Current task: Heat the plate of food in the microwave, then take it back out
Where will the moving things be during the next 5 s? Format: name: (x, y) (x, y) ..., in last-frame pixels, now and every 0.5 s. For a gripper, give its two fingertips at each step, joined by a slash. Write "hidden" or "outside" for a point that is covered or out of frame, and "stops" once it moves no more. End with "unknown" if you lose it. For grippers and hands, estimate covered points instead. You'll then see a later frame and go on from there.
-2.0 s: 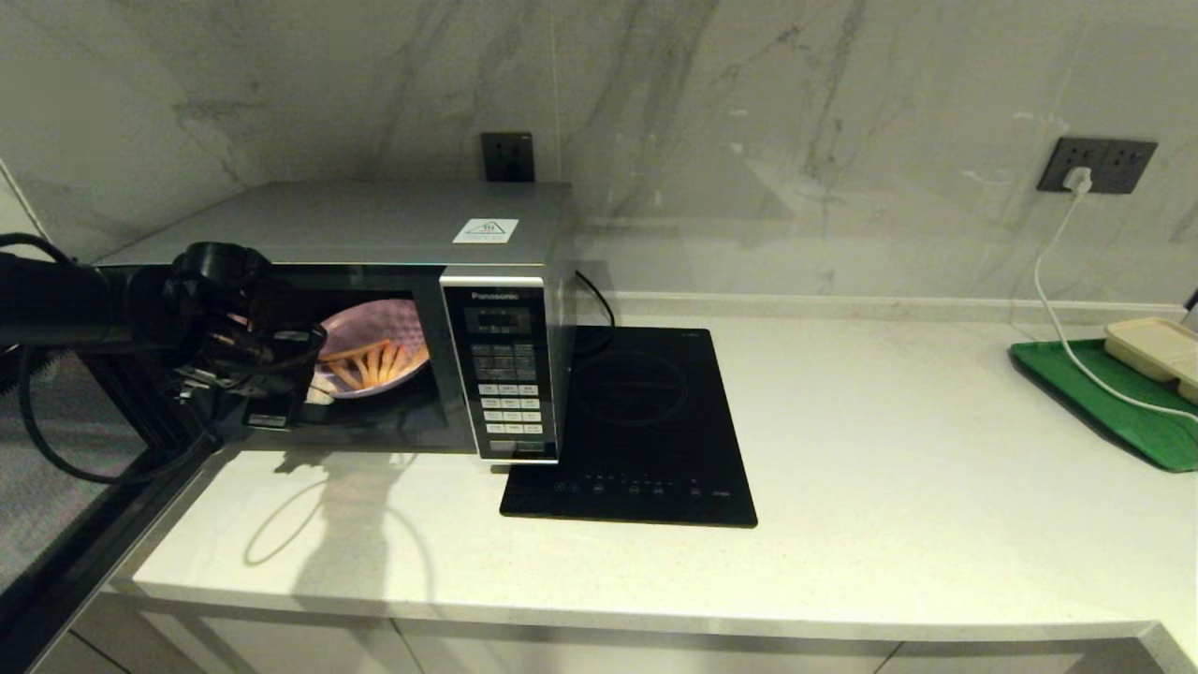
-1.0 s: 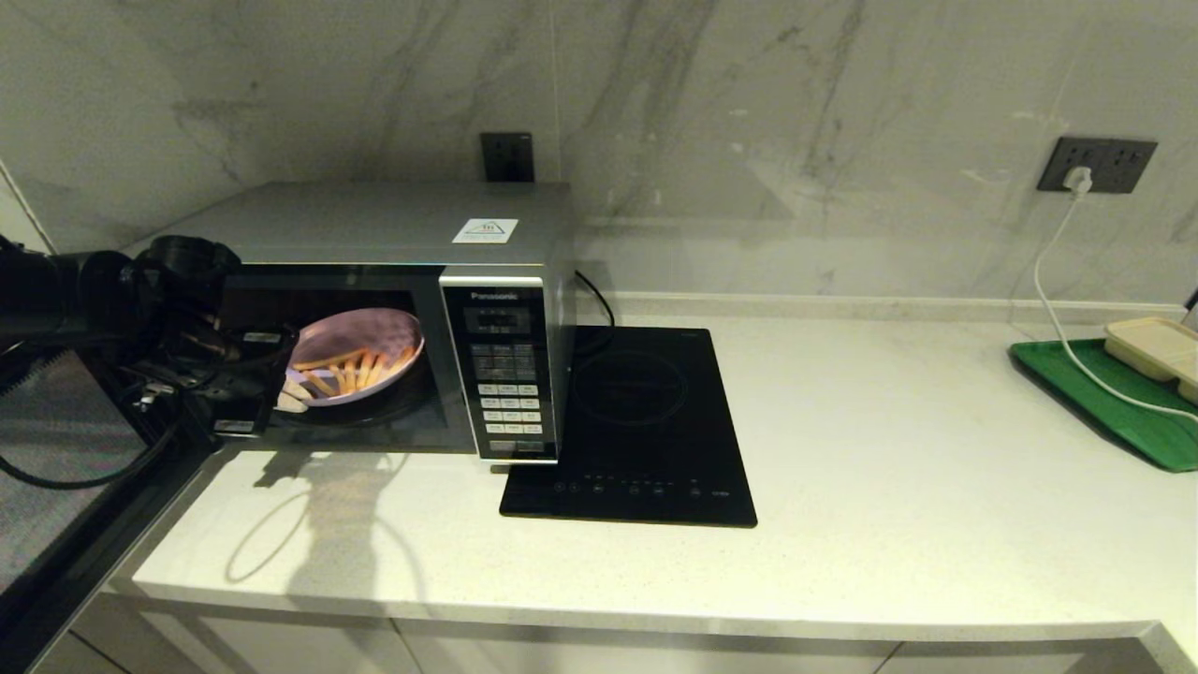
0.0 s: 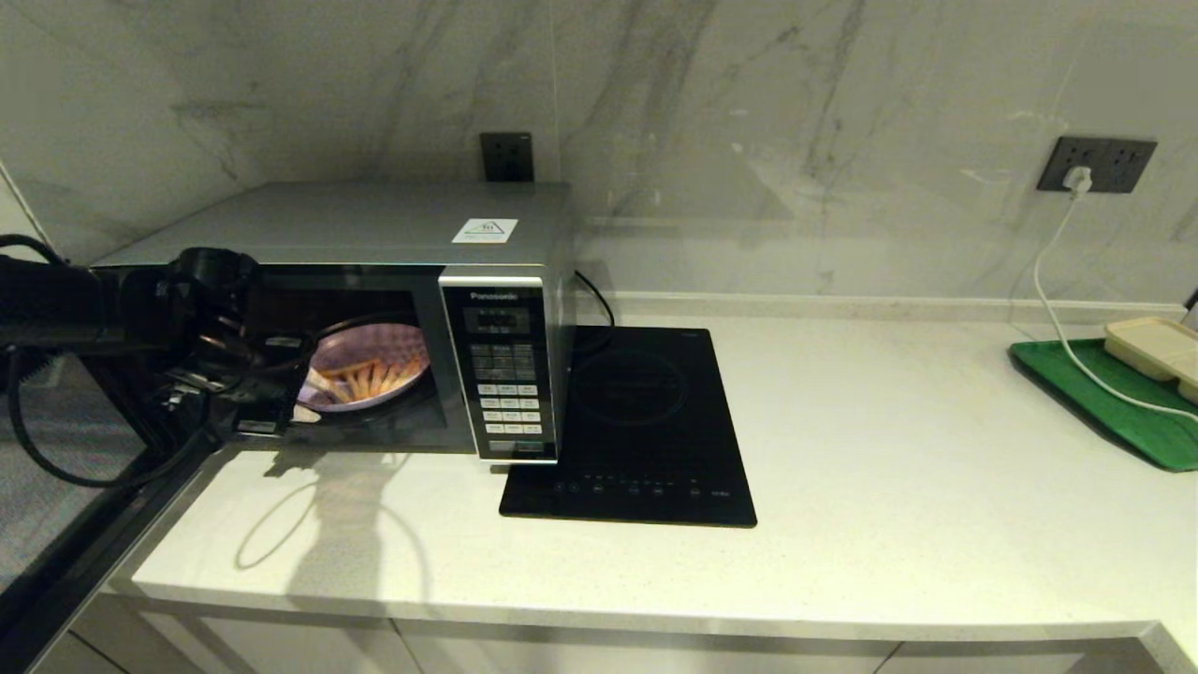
silver-framed microwave door: (56, 468) (56, 468) (56, 468) (56, 468) (56, 468) (56, 468) (56, 468) (60, 472) (105, 473) (267, 390) (279, 373)
robot's left gripper: (322, 411)/(330, 387) (308, 415)/(329, 355) (269, 477)/(302, 407) (192, 426)/(194, 423) (5, 351)/(7, 348) outside outside outside outside (160, 408)/(161, 405) (356, 412)/(357, 409)

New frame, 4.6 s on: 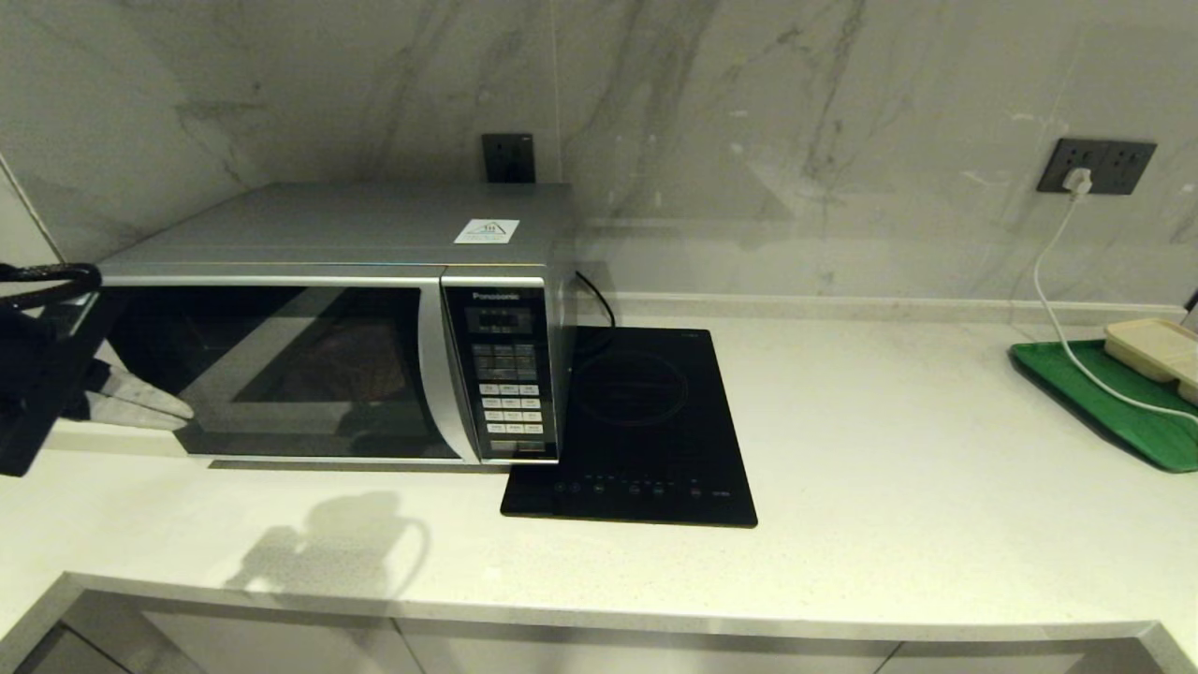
robot's left gripper: (196, 417)/(197, 413) (377, 418)/(379, 415) (436, 488)/(438, 486) (460, 513)/(463, 513) (547, 461)/(550, 461) (556, 474)/(558, 475) (538, 471)/(540, 472) stops

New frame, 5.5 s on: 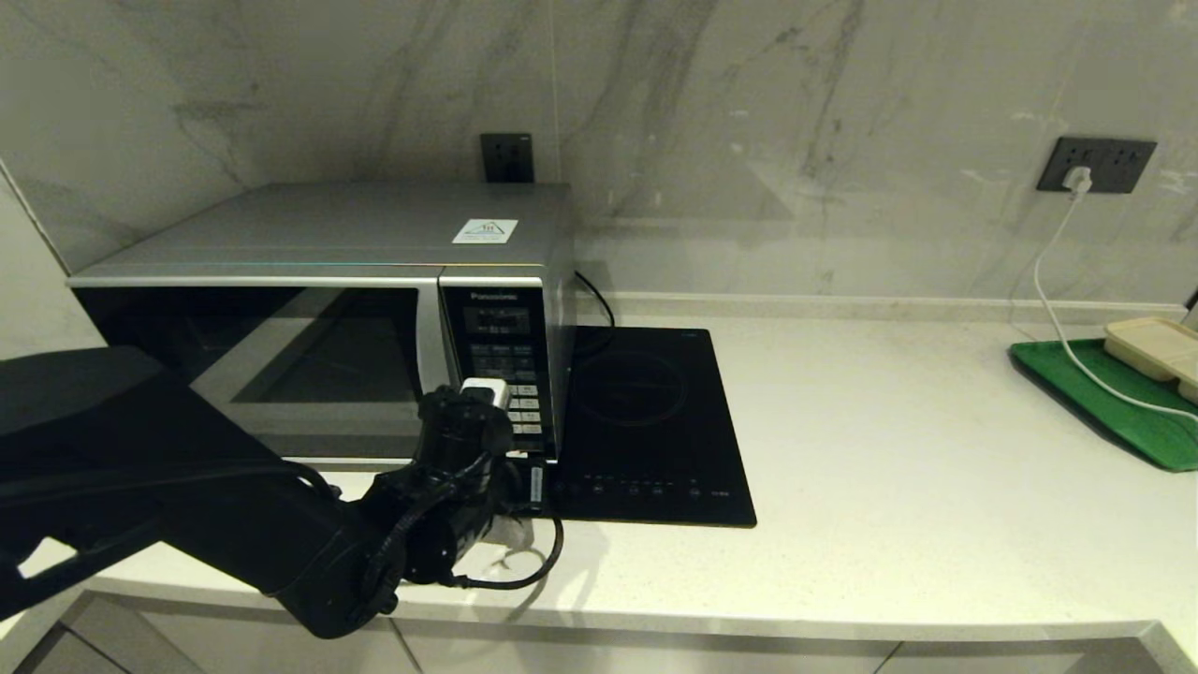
robot's left gripper: (523, 459)/(525, 459) (523, 453)/(525, 453) (521, 453)/(523, 453) (523, 449)/(525, 449) (523, 449)/(525, 449) (523, 451)/(525, 451) (524, 452)/(526, 452) (529, 441)/(532, 441) (515, 474)/(517, 474) (490, 520)/(493, 520) (379, 589)/(382, 590)

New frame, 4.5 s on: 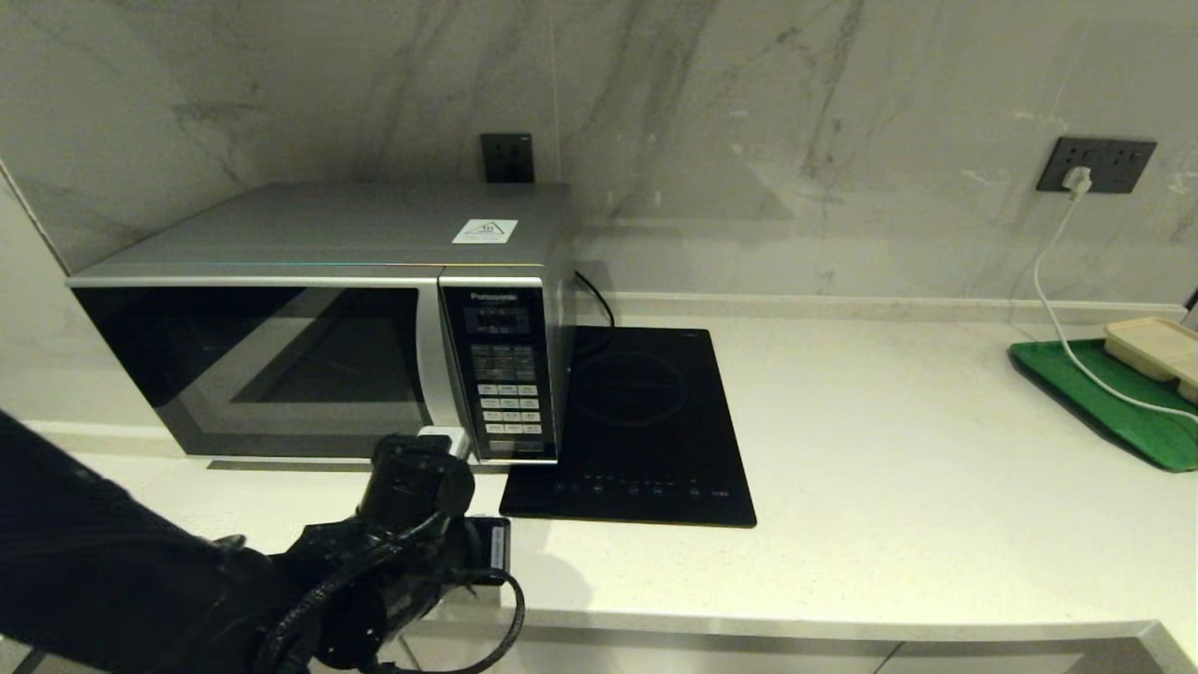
robot's left gripper: (487, 522)/(489, 522) (366, 602)/(368, 602) (169, 567)/(173, 567) outside outside outside outside outside outside outside outside

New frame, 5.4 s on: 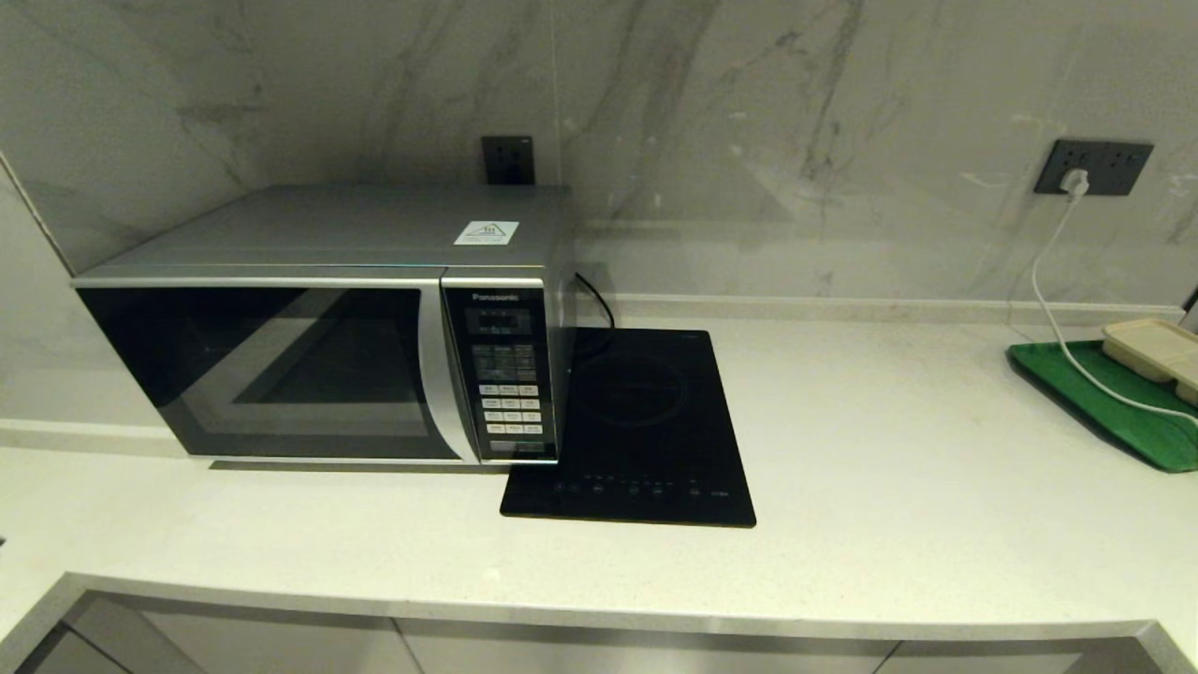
robot's left gripper: outside (358, 399)/(359, 398) (341, 302)/(348, 276) (318, 400)/(308, 372) (375, 408)/(366, 398) (407, 418)/(402, 415) (417, 422)/(414, 422) (418, 426)/(418, 431) (432, 428)/(434, 440) (449, 418)/(452, 436) (463, 411)/(465, 431)

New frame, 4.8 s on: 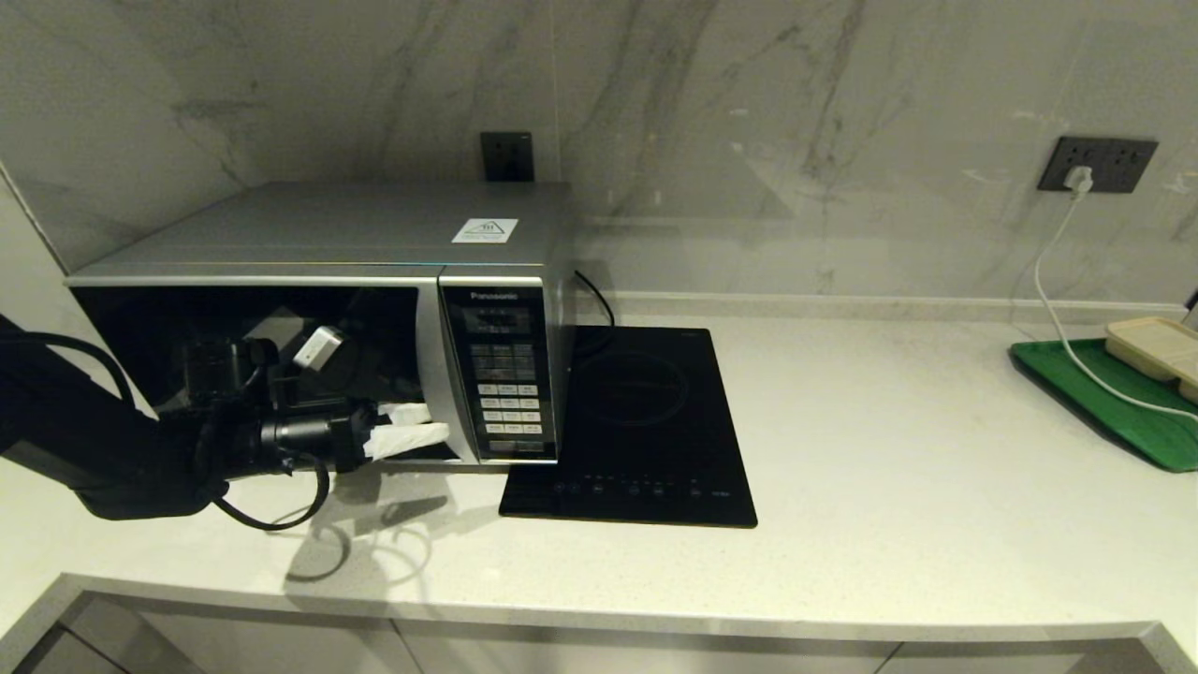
silver-framed microwave door: (279, 373) (277, 373) (273, 379) (273, 392) (271, 396) stops
robot's left gripper: (453, 411)/(455, 430) (472, 413)/(474, 432) (441, 445)/(438, 438) (413, 495)/(422, 489) (318, 524)/(374, 549) (112, 604)/(232, 648) (49, 482)/(148, 507) (150, 263)/(153, 263) (300, 300)/(303, 300) (329, 303)/(331, 302) (368, 276)/(371, 276)

